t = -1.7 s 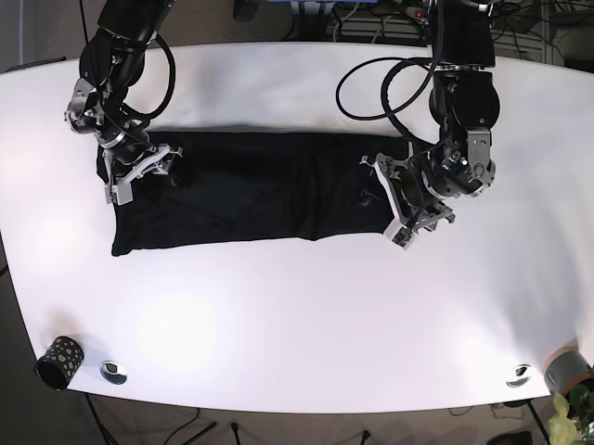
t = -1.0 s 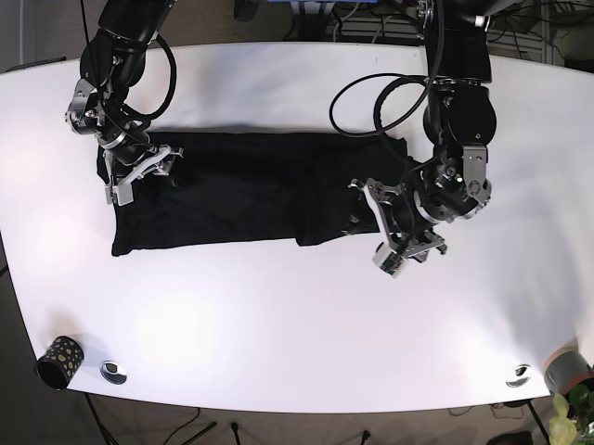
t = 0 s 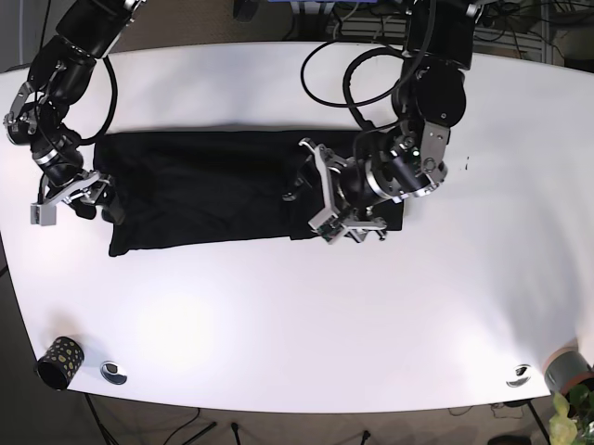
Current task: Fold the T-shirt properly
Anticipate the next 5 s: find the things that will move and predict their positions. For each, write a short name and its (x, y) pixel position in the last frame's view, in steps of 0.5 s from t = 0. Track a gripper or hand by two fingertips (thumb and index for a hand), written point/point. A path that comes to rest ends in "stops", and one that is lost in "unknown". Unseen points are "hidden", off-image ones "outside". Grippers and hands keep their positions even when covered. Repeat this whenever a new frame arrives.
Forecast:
black T-shirt: (250, 186) (249, 186) (249, 185) (252, 185) (231, 189) (222, 194) (236, 198) (248, 200) stops
robot's left gripper: (316, 227)/(291, 199) (395, 212)/(367, 192) (389, 194)/(361, 179) (387, 185)/(360, 170) (369, 197)/(344, 179) (304, 195)/(281, 176) (285, 193)/(262, 174) (281, 193)/(262, 177) (292, 201)/(274, 187) (334, 196)/(326, 188) (337, 197)/(328, 191)
robot's right gripper: (115, 223)/(91, 218) (103, 218)/(82, 203) (118, 206)/(100, 191) (153, 202)/(130, 193) (130, 201)/(126, 201) (130, 217)/(125, 217) (208, 209)/(203, 211) (255, 217)/(251, 219) (264, 216)/(252, 222) (262, 216)/(251, 221) (252, 212)/(230, 223)

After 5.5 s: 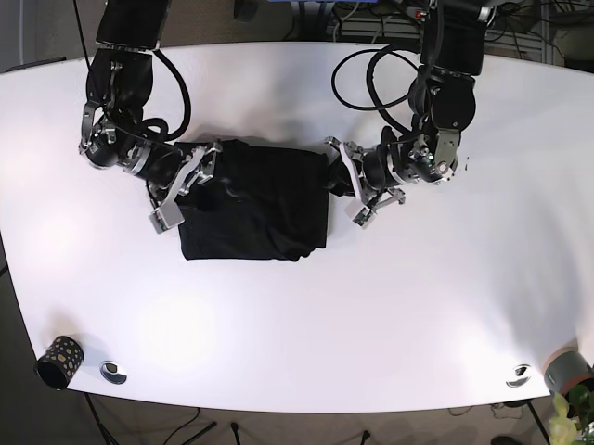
black T-shirt: (251, 201) (239, 199) (239, 197) (239, 197) (239, 197) (244, 197) (251, 198) (252, 199) (263, 203) (291, 199) (299, 201)
robot's left gripper: (333, 192)/(325, 185) (318, 185)/(310, 178) (331, 211)/(322, 204) (324, 241)/(315, 233) (263, 234)/(255, 225) (318, 224)/(310, 216) (317, 231)/(309, 222) (262, 186)/(255, 175) (290, 172)/(284, 163) (353, 205)/(345, 195) (294, 188)/(287, 178)
robot's right gripper: (242, 192)/(214, 206) (272, 167)/(245, 184) (290, 163)/(263, 180) (220, 227)/(203, 233) (193, 251)/(185, 252) (177, 240)/(170, 240) (174, 239)/(166, 241) (181, 236)/(174, 238) (184, 236)/(177, 237) (204, 233)/(196, 236) (237, 202)/(229, 206)

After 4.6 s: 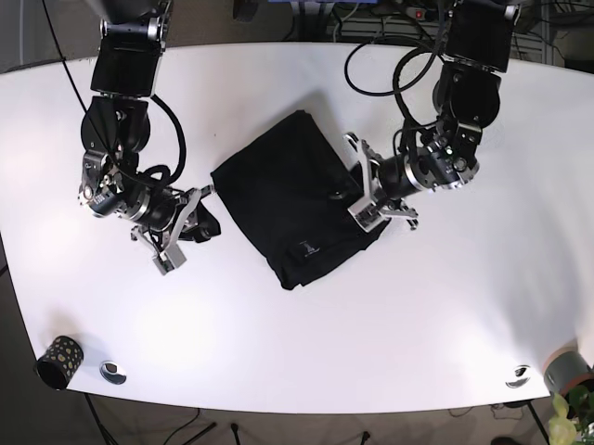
black T-shirt: (297, 198) (300, 201) (302, 200) (303, 200) (329, 202) (341, 196) (354, 198) (415, 210) (499, 208) (578, 188) (592, 175)
robot's left gripper: (345, 206)/(337, 196) (290, 181)/(283, 171) (321, 181)/(314, 172) (345, 201)/(336, 191) (363, 225)/(337, 207) (361, 227)/(334, 210) (352, 208)/(326, 192) (399, 209)/(375, 197) (515, 204)/(491, 197) (590, 185)/(566, 179) outside/(592, 167)
robot's right gripper: (211, 232)/(203, 235) (239, 198)/(231, 201) (213, 188)/(206, 191) (215, 193)/(208, 196) (280, 155)/(273, 160) (316, 153)/(310, 160) (269, 171)/(261, 177) (269, 172)/(262, 177) (269, 173)/(262, 178) (263, 178)/(255, 184) (261, 177)/(253, 183)

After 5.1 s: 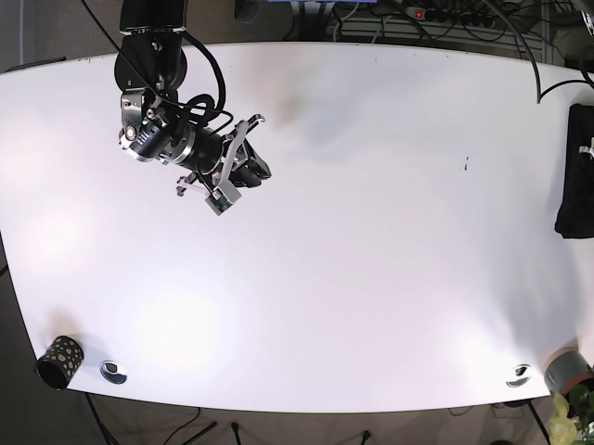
robot's left gripper: outside/(592, 169) (585, 221)/(560, 209) (515, 251)/(486, 243) (472, 198)/(440, 193) (456, 120)/(423, 114) (449, 50)/(416, 45) outside outside outside (418, 5)/(394, 3) (414, 13)/(390, 12)
robot's right gripper: (261, 177)/(254, 182) (228, 193)/(219, 198) (202, 225)/(193, 229) (174, 194)/(164, 196) (162, 130)/(153, 131) (161, 68)/(152, 70) outside outside outside (230, 4)/(223, 4) (226, 28)/(219, 28)

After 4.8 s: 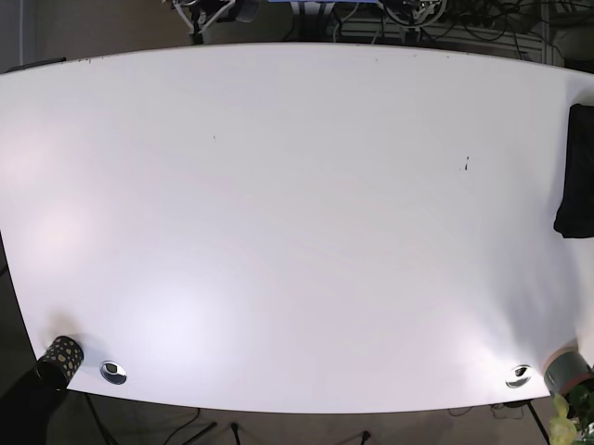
grey T-shirt: hidden hidden hidden hidden hidden hidden hidden hidden (118, 305) (303, 285) (316, 235)
hand on the left: outside outside outside outside outside outside outside outside outside (71, 268)/(91, 266) (129, 186)/(150, 179)
robot's left gripper: (407, 10)/(383, 8) (418, 10)/(394, 8) (416, 12)/(392, 9) (417, 14)/(393, 11) (417, 15)/(393, 12) (417, 15)/(393, 12) (417, 15)/(393, 12) (417, 15)/(393, 13) (417, 15)/(393, 13) (417, 15)/(393, 13) (423, 17)/(399, 14)

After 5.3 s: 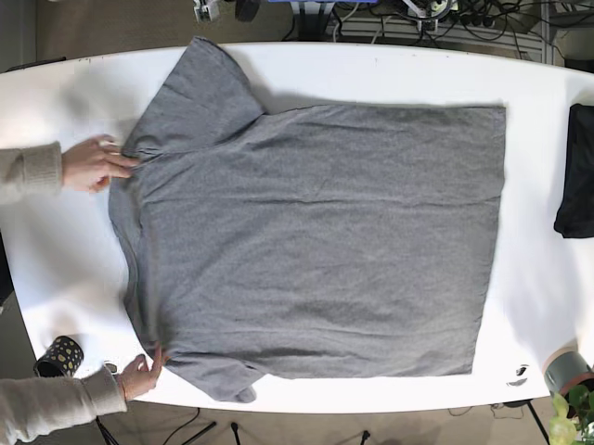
grey T-shirt: (298, 234) (296, 235) (296, 245) (293, 237) (284, 235) (282, 235) (279, 235) (279, 235) (276, 235) stops
hand on the left: (108, 184)/(130, 173) (197, 92)/(184, 66) (180, 110)/(191, 95) (155, 141)/(171, 99) (139, 188)/(166, 138) (181, 165)/(205, 138) (223, 141)/(244, 137) (184, 181)/(218, 167) (96, 223)/(126, 213) outside outside
hand on the right: (144, 356)/(159, 346) (223, 400)/(230, 405) (215, 417)/(218, 431) (187, 361)/(210, 387) (140, 298)/(191, 333) (127, 281)/(177, 310) (113, 263)/(162, 287) (102, 264)/(147, 287) outside outside outside
robot's left gripper: (433, 10)/(407, 6) (463, 14)/(434, 12) (485, 27)/(453, 27) (512, 52)/(481, 56) (533, 95)/(497, 102) (520, 118)/(484, 120) (493, 125)/(454, 122) (492, 126)/(454, 123) (492, 131)/(454, 128) stops
robot's right gripper: outside outside outside (181, 0)/(172, 2) (185, 35)/(166, 38) (162, 70)/(141, 72) (141, 73)/(123, 70) (145, 66)/(128, 62) (159, 73)/(144, 67) (156, 78)/(140, 72) (152, 80)/(138, 73)

